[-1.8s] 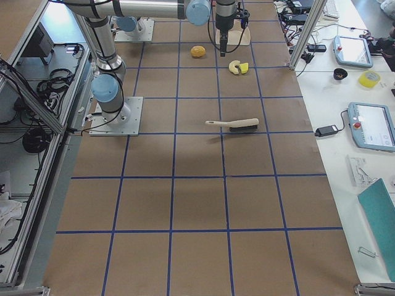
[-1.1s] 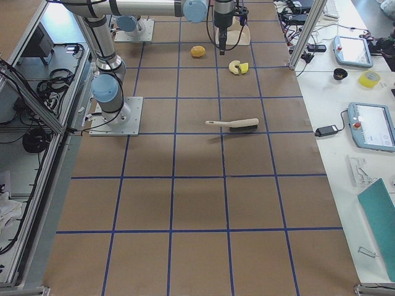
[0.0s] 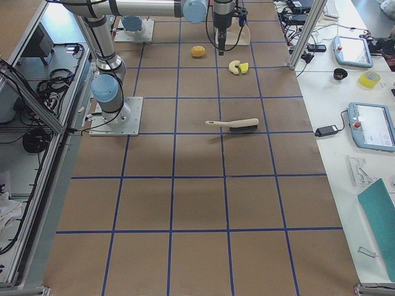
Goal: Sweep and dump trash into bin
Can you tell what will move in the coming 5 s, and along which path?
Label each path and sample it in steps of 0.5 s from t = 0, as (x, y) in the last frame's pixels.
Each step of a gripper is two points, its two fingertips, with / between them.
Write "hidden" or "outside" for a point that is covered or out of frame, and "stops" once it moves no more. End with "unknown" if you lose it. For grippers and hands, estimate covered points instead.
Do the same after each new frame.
robot's left gripper: outside outside (223, 1)/(236, 2) (231, 5)/(243, 5) (227, 10)/(239, 11) (224, 9)/(236, 10) (230, 10)/(242, 11) (226, 14)/(237, 15) (229, 15)/(234, 15) (232, 15)/(236, 15) (237, 16)/(241, 15)
robot's right gripper: (222, 43)/(221, 55) (222, 44)/(222, 57) (224, 49)/(224, 62) (223, 64)/(225, 77) (224, 84)/(227, 97) (219, 103)/(222, 116) (217, 110)/(221, 123) (211, 119)/(215, 133) stops

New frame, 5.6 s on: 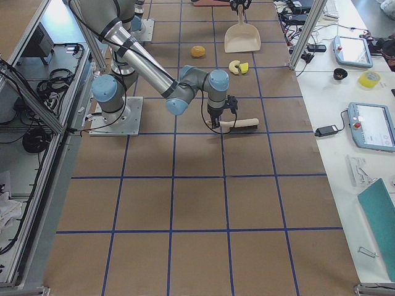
beige hand brush with black bristles: (235, 125) (241, 122) (245, 114) (248, 95) (244, 82) (238, 73) (232, 65) (232, 60) (231, 57) (224, 59) (217, 61)
beige dustpan: (242, 36) (242, 39) (241, 42) (240, 45) (239, 47) (239, 48) (238, 49) (237, 49) (237, 48) (239, 44) (240, 40)
yellow sponge piece: (244, 68) (244, 68) (244, 68) (244, 68) (242, 66) (239, 63) (236, 60) (234, 54) (232, 48) (234, 44) (236, 40)
pale curved food scrap: (234, 67) (234, 67) (234, 67) (234, 67) (233, 65) (232, 62) (231, 59) (228, 55) (227, 51) (229, 49) (232, 46)
robot's left gripper: (238, 17)/(242, 16) (238, 20)/(243, 20) (238, 22)/(242, 22) (236, 27)/(240, 26) (236, 29)/(240, 29) (236, 29)/(240, 29) (236, 31)/(240, 31) (235, 32)/(240, 32) (235, 32)/(240, 32) (237, 28)/(242, 27) (237, 21)/(241, 20)
robot's right gripper: (213, 124)/(214, 128) (214, 124)/(215, 128) (224, 116)/(225, 120) (228, 95)/(228, 99) (223, 78)/(222, 82) (214, 70)/(214, 73) (212, 62)/(212, 65) (212, 54)/(212, 57) (213, 55)/(213, 58) (213, 59)/(213, 62) (199, 60)/(198, 63)

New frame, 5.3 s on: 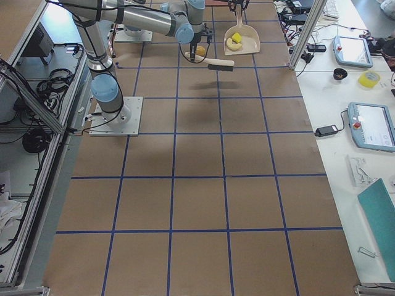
beige hand brush with black bristles: (214, 62) (206, 61) (200, 60) (196, 58) (192, 56) (189, 54) stops
beige dustpan: (241, 38) (236, 37) (233, 36) (232, 36) (232, 35) (231, 35) (231, 35) (231, 34) (231, 33) (227, 32) (217, 31)
yellow sponge piece: (236, 38) (232, 37) (228, 37) (228, 37) (227, 37) (227, 36) (227, 36) (227, 35) (228, 34) (224, 33) (213, 32)
pale curved food scrap: (233, 45) (228, 44) (225, 43) (224, 43) (224, 42) (223, 42) (223, 42) (224, 41) (224, 40) (220, 39) (210, 38)
robot's left gripper: (235, 17)/(240, 17) (232, 17)/(236, 17) (229, 21)/(234, 21) (230, 20)/(232, 20) (226, 19)/(232, 19) (226, 17)/(235, 17) (227, 17)/(236, 16) (224, 19)/(233, 18) (227, 19)/(231, 18) (225, 16)/(229, 16) (214, 14)/(219, 14)
robot's right gripper: (189, 57)/(188, 60) (184, 56)/(184, 59) (179, 53)/(178, 56) (173, 49)/(172, 51) (170, 48)/(169, 51) stops

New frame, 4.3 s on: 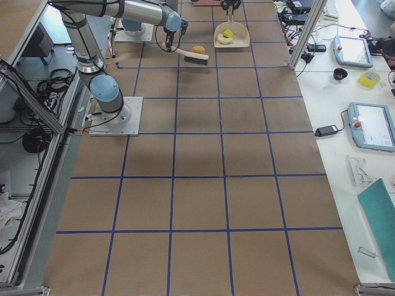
beige hand brush with black bristles: (189, 55) (188, 55) (186, 55) (182, 54) (184, 51) (187, 48) (189, 45) (193, 45) (197, 45) (206, 50) (223, 63)
beige dustpan: (231, 33) (221, 32) (213, 31) (208, 30) (204, 34) (201, 39) (199, 42) (203, 39) (207, 36) (215, 28) (226, 17)
orange bread roll: (197, 51) (197, 51) (197, 51) (197, 51) (200, 49) (204, 48) (207, 46) (211, 43) (215, 40) (222, 31) (231, 20)
yellow sponge piece: (228, 33) (218, 32) (210, 31) (205, 30) (202, 34) (199, 38) (197, 41) (200, 39) (204, 37) (211, 30) (220, 19)
pale curved food scrap: (224, 39) (214, 39) (206, 38) (201, 37) (198, 40) (195, 43) (192, 45) (196, 43) (199, 41) (201, 39) hidden
robot's left gripper: (227, 16)/(232, 16) (217, 16)/(222, 17) (210, 10)/(214, 10) (202, 16)/(206, 15) (197, 19)/(201, 19) (195, 22)/(200, 22) (196, 25)/(201, 25) (200, 28)/(204, 28) (201, 28)/(206, 28) (210, 17)/(215, 16) (217, 4)/(222, 4)
robot's right gripper: (170, 50)/(169, 52) (169, 50)/(168, 52) (166, 48)/(165, 51) (162, 47)/(162, 50) (165, 45)/(164, 48) (171, 41)/(170, 44) (170, 40)/(169, 42) (171, 37)/(170, 40) (173, 37)/(172, 39) (183, 41)/(182, 44) (201, 58)/(201, 61)

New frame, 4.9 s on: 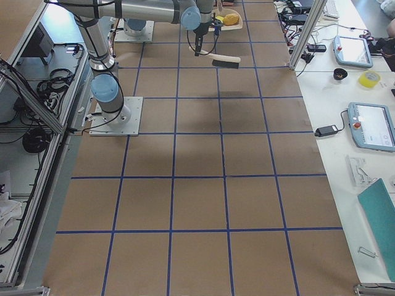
beige hand brush with black bristles: (220, 59) (230, 72) (238, 84) (241, 95) (245, 106) (248, 113) (245, 119) (244, 121) stops
robot's left gripper: (216, 8)/(221, 7) outside outside outside outside outside outside outside outside outside outside
robot's right gripper: (195, 52)/(195, 55) (209, 69)/(209, 72) (213, 81)/(214, 85) (218, 98)/(219, 102) (222, 104)/(222, 108) (225, 110)/(225, 114) (224, 115)/(225, 119) (218, 121)/(219, 125) (218, 119)/(219, 124) stops

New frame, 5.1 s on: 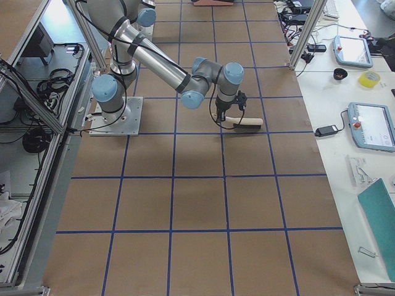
beige hand brush with black bristles: (241, 121) (239, 122) (237, 123) (235, 124) stops
robot's right gripper: (218, 118)/(218, 122) (217, 118)/(218, 122) (220, 117)/(220, 123) (222, 113)/(223, 125) (226, 103)/(227, 117) (222, 81)/(224, 95) (220, 62)/(222, 76) (218, 55)/(220, 68) (216, 48)/(217, 61) (216, 44)/(216, 57) (216, 45)/(216, 57)

